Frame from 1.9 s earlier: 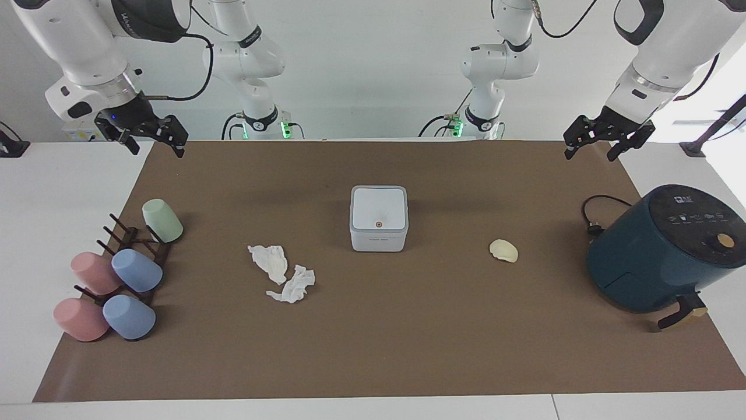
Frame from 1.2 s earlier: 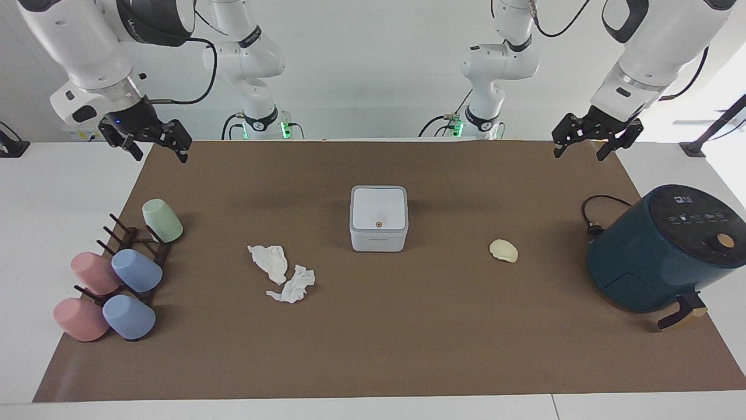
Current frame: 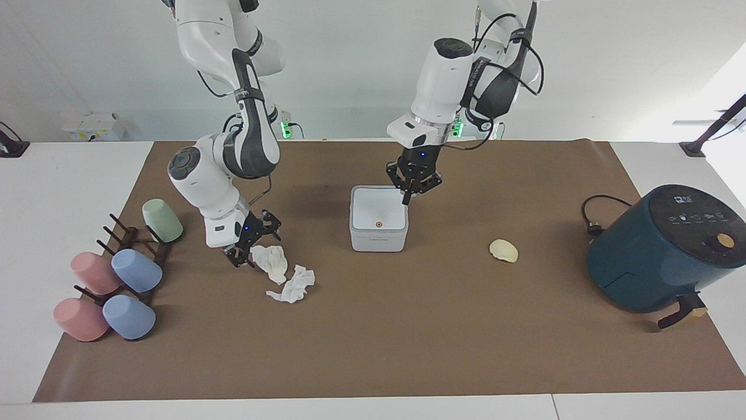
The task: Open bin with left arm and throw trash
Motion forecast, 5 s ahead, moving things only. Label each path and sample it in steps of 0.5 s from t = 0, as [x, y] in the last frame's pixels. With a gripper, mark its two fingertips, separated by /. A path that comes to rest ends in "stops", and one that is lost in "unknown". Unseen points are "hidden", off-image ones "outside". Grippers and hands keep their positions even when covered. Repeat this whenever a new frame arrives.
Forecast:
crumpled white tissue: [270, 261] [270, 261] [273, 266] [273, 264] [312, 228] [365, 202] [374, 207] [370, 206] stops
pale yellow dumpling: [504, 251] [504, 251] [504, 251] [504, 251] [504, 251] [504, 251] [504, 251] [504, 251] [504, 251] [504, 251] [500, 236]
robot's left gripper: [406, 203]/[406, 204] [382, 228]/[383, 228] [384, 219]/[385, 219] [438, 187]/[438, 187] [504, 186]/[512, 185] [550, 173]/[584, 170] [565, 165]/[602, 162] [544, 199]/[579, 196] [510, 238]/[540, 232] [500, 251]/[516, 249] [505, 239]/[509, 239]
robot's right gripper: [254, 265]/[278, 241] [259, 272]/[281, 247] [264, 270]/[276, 256] [267, 261]/[268, 260] [308, 219]/[309, 218] [373, 194]/[374, 194] [374, 196]/[377, 195] [361, 197]/[389, 190] [307, 232]/[343, 220] [283, 283]/[317, 268] [274, 298]/[306, 281]

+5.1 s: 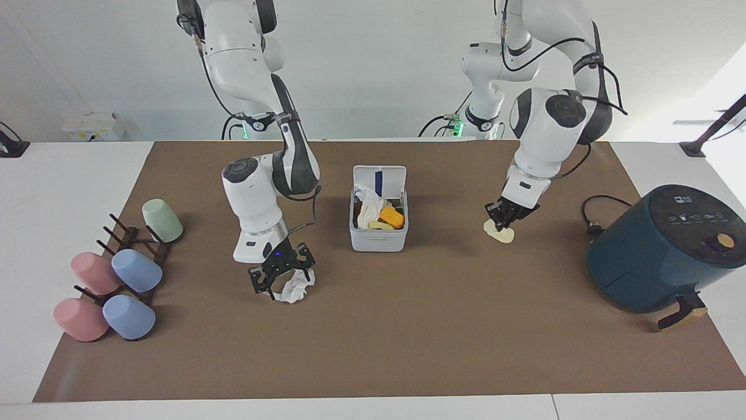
crumpled white tissue: [294, 286] [294, 286] [293, 288] [297, 286] [300, 260] [336, 225] [382, 205] [398, 201] [387, 202] [377, 200] [374, 200]
pale yellow dumpling: [499, 231] [421, 213] [381, 207] [372, 209] stops
robot's left gripper: [500, 231]/[503, 230] [423, 211]/[426, 211] [366, 203]/[369, 203] [373, 209]/[376, 209] [370, 205]/[393, 204] [422, 184]/[453, 183] [504, 188]/[537, 187] [562, 168]/[600, 167] [574, 144]/[613, 143] [581, 145]/[619, 144] [583, 149]/[622, 147]
robot's right gripper: [274, 298]/[306, 281] [279, 296]/[310, 279] [290, 295]/[304, 286] [300, 288]/[301, 288] [302, 259]/[302, 258] [324, 230]/[325, 230] [388, 205]/[388, 205] [402, 211]/[403, 211] [385, 203]/[394, 203] [366, 204]/[393, 201] [363, 200]/[396, 196]

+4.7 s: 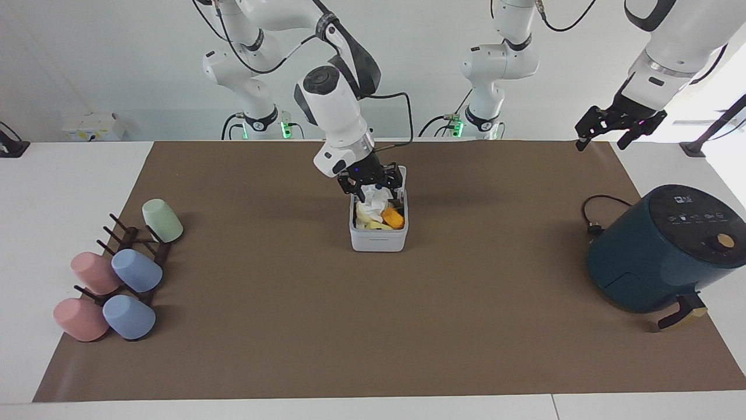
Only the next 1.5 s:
robot's right gripper: [365, 201]/[394, 198] [349, 200]/[384, 196] [260, 179]/[300, 181] [182, 144]/[223, 147]

